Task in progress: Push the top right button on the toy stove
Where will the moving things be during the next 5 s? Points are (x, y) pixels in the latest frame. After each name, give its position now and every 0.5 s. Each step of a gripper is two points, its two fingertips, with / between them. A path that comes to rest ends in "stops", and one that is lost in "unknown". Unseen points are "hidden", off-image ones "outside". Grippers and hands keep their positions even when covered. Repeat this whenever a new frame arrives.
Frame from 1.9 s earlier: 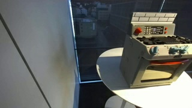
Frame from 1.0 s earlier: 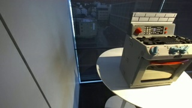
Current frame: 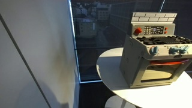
black robot gripper: outside outside outside outside outside outside (183, 22)/(191, 24) (177, 25)/(191, 28) (173, 27)/(190, 29) (172, 27)/(189, 30) (171, 29)/(188, 32)

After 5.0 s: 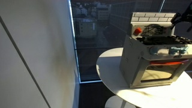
black robot gripper: (171, 29)/(188, 32) (171, 29)/(187, 32) (170, 30)/(186, 33) (170, 30)/(185, 33) (169, 30)/(184, 33) (168, 29)/(184, 32) (168, 29)/(183, 32) stops

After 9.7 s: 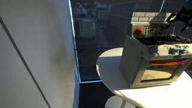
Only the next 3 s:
black robot gripper: (167, 28)/(182, 31) (169, 29)/(185, 32) (172, 30)/(188, 33) (174, 30)/(190, 34) outside outside outside

